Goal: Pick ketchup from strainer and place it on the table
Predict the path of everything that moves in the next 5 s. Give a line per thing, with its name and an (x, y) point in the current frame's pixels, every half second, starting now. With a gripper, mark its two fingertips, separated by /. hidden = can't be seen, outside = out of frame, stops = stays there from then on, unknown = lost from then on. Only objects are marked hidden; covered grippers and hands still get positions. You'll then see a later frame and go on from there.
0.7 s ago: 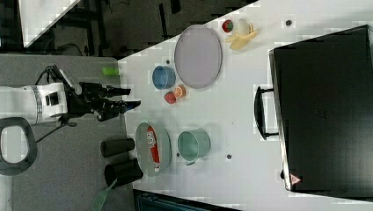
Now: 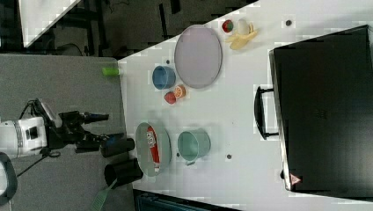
red ketchup bottle: (153, 147) (153, 147) (153, 147) (153, 147) (153, 147) (145, 148) (136, 149) (120, 149) (123, 137) (154, 113) (189, 105)
black robot gripper: (108, 117)/(124, 136) (102, 135)/(114, 143) (104, 147)/(111, 147) (127, 142)/(133, 140) (150, 139)/(153, 137) (147, 140)/(150, 139) (138, 143)/(142, 142) (124, 143)/(129, 143) (128, 131)/(133, 131) (159, 107)/(164, 108) (196, 99)/(202, 102)

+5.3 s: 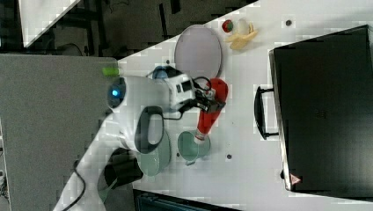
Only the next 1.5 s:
red ketchup bottle: (212, 107) (216, 122) (217, 129) (217, 129)
black robot gripper: (218, 100)/(225, 105) (216, 115)/(227, 120) (196, 109)/(211, 118) (164, 88)/(182, 102)

